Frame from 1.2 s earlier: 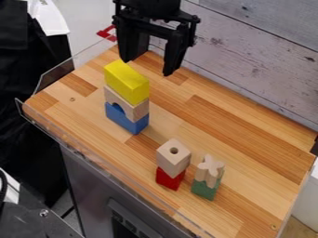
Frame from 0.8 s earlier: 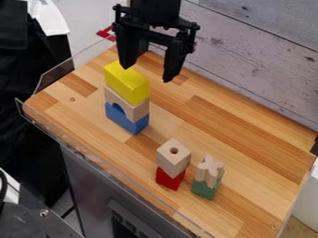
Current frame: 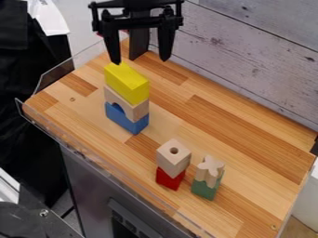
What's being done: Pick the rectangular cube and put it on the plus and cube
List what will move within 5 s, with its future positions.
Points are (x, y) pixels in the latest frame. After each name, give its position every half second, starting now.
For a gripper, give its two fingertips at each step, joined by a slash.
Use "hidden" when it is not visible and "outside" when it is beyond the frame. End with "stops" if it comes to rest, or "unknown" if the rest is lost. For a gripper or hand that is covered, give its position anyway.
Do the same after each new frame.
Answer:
yellow rectangular block: (127, 82) (127, 82) (127, 82) (126, 82) (126, 74) (150, 85) (176, 110) (194, 129) (196, 134) (201, 147) (202, 152)
black robot gripper: (117, 64)/(164, 61) (118, 77)/(158, 64) (113, 83)/(152, 72) (115, 88)/(145, 76) (116, 83)/(142, 73) (138, 97)/(167, 85) (167, 124)/(192, 108) (189, 146)/(209, 125) (192, 152)/(209, 129) (199, 164)/(216, 141) (197, 172)/(221, 146)

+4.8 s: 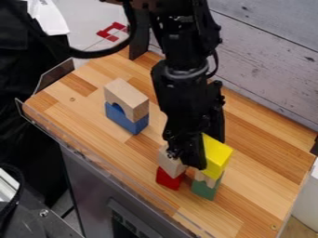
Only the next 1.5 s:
black robot gripper: (201, 169)/(219, 146) (187, 166)/(219, 141) (158, 119)/(198, 109) (129, 71)/(177, 77)

